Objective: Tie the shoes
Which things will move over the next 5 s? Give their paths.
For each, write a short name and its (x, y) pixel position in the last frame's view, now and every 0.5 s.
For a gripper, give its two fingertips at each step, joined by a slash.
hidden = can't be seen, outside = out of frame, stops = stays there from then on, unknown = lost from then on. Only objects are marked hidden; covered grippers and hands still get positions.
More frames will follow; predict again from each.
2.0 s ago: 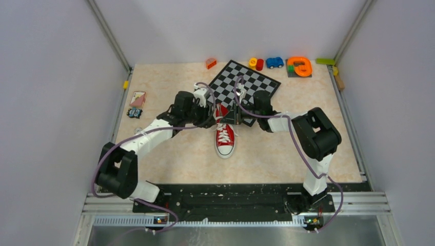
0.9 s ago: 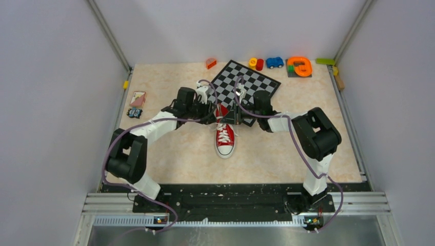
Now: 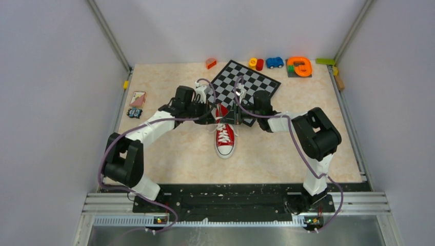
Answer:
robot's left gripper: (216, 122)/(216, 122) (224, 128)/(224, 128) (221, 127)/(221, 127) stops
robot's right gripper: (219, 121)/(220, 121) (219, 122)/(220, 121) (220, 121)/(220, 121) (220, 118)/(220, 118) (219, 118)/(224, 117) (223, 112)/(230, 111) (226, 119)/(229, 118) (223, 125)/(225, 124) (222, 124)/(224, 123) stops

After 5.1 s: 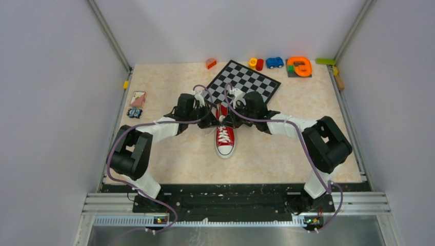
robot's right gripper: (222, 123)/(222, 123) (223, 124)/(224, 123) (222, 124)/(224, 123) (221, 124)/(221, 124) (222, 124)/(222, 124) (222, 124)/(223, 123) (227, 124)/(231, 122) (225, 123)/(228, 120) (222, 122)/(225, 120) (220, 124)/(222, 122) (219, 124)/(220, 124)

